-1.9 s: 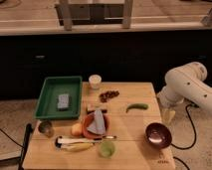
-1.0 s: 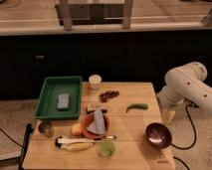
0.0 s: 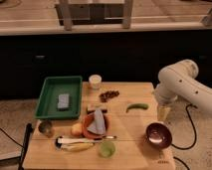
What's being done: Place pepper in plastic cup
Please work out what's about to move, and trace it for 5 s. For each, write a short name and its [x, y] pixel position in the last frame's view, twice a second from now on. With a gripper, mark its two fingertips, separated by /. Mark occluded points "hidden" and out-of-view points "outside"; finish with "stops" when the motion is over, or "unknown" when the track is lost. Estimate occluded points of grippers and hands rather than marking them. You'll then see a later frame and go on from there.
robot's right gripper: [161, 120]/[155, 97] [157, 117]/[150, 94] [155, 116]/[149, 94] [153, 114]/[148, 92] [151, 113]/[146, 92] [149, 114]/[145, 94] [147, 115]/[144, 95] [146, 117]/[143, 98] [145, 118]/[142, 99] [144, 119]/[140, 101] [144, 120]/[140, 102]

